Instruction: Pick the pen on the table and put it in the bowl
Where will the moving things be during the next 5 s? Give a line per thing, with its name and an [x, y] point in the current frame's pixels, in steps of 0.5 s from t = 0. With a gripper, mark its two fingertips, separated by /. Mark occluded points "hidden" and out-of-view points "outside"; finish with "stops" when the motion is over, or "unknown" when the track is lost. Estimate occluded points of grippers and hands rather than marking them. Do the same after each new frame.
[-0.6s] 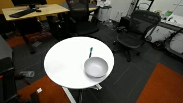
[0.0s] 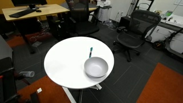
gripper: [45, 3]/outside [59, 10]/[51, 7] [80, 24]/[67, 21] [89, 36]/[77, 34] [93, 43]/[82, 41] [95, 47]/[85, 45] [96, 50]/[86, 48] [97, 52]/[87, 50] [96, 53]/[88, 51] [94, 53]/[90, 53] [94, 52]/[92, 52]

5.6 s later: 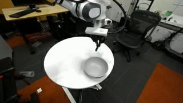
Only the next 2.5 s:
teal and black marker pen: [98, 46] [99, 47] [98, 54] [97, 60] [96, 66] [96, 70]
gripper: [99, 46]/[97, 46] [102, 47]/[100, 46] [101, 54]/[99, 53] [100, 60]/[98, 59] [100, 63]/[96, 61] [102, 65]/[94, 59]

